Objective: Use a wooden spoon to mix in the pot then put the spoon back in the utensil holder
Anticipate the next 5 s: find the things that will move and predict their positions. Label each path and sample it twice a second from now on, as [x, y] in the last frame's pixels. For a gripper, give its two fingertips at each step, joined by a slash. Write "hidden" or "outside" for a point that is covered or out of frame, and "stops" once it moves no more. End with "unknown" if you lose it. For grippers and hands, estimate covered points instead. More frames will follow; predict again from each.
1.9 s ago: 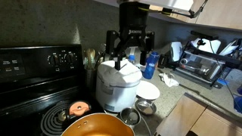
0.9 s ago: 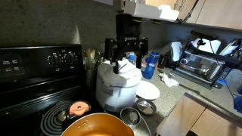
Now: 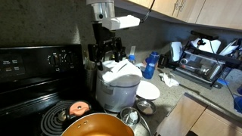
gripper: [117, 62]/[102, 70] [110, 57]/[95, 65] [102, 55]/[85, 59] [99, 56]/[81, 56] [100, 55]/[81, 54] [101, 56]/[83, 54] [100, 54]/[82, 52] [97, 53]/[80, 51] [93, 55]/[82, 53] [90, 54]/[87, 54] [90, 54]/[88, 53]

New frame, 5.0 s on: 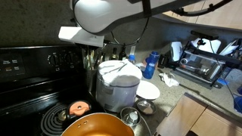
wooden spoon: [91, 69] [91, 65] [89, 59] [90, 51] [89, 44] [81, 48] [88, 63] [95, 74] [101, 71] [107, 69] [119, 68]
gripper: [90, 54]/[88, 53] [90, 50]/[88, 50] [87, 44]/[84, 43] [87, 34]/[84, 34] [89, 24]/[86, 24] [81, 25]/[78, 25] [89, 36]/[86, 35] [97, 41]/[94, 40] [100, 37]/[96, 36] [112, 34]/[109, 33] [128, 32]/[125, 32]

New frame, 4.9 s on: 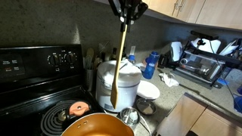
wooden spoon: [118, 68] [125, 68] [115, 85] [114, 93] [111, 106] [104, 122] [93, 121] [87, 122] [105, 122] [104, 117] [83, 118]
gripper: [126, 33]/[123, 32] [136, 31]/[133, 30] [128, 41]/[125, 40] [125, 46]/[122, 44] [118, 69]/[115, 69] [109, 92]/[106, 93] [92, 88]/[89, 89] [84, 95]/[80, 96] [105, 94]/[103, 96] [105, 83]/[102, 85] [80, 80]/[76, 81]

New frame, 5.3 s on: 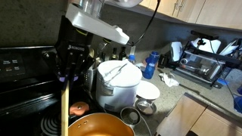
wooden spoon: [65, 121] [90, 123] [103, 118] [98, 106] [91, 94] [88, 78] [89, 60] [91, 68] [86, 64] [81, 56] [80, 48]
gripper: [68, 88]/[64, 89] [89, 98]/[85, 99] [103, 87]/[99, 88] [97, 70]/[94, 71] [92, 52]/[88, 51] [88, 31]/[85, 30] [85, 21]/[82, 21] [85, 43]/[82, 44] [77, 46]/[74, 48] [75, 30]/[72, 30] [73, 18]/[70, 19]

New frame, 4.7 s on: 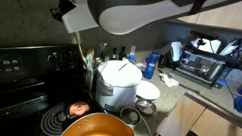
wooden spoon: [80, 51] [80, 46] [91, 49] [97, 49] [94, 49] [93, 49] [93, 49] [84, 48] [79, 56] [75, 64] [78, 57]
gripper: [74, 24]/[72, 24] [73, 17]/[71, 17] [85, 25]/[83, 26] [94, 30]/[92, 30] [92, 29]/[90, 29] [90, 29]/[88, 29] [90, 29]/[88, 29] [85, 26]/[83, 26] [83, 45]/[80, 45] [77, 46]/[75, 45] [77, 37]/[74, 37]

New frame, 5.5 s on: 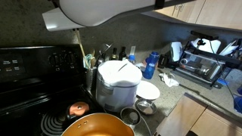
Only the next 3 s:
wooden spoon: [82, 50] [88, 50] [90, 56] [90, 61] [89, 63] [86, 66] [86, 66]
gripper: [77, 28]/[74, 28] [81, 25]/[79, 25] [83, 25]/[80, 26] [87, 37]/[85, 37] [90, 39]/[86, 40] [95, 45]/[82, 46] [95, 55]/[77, 56]

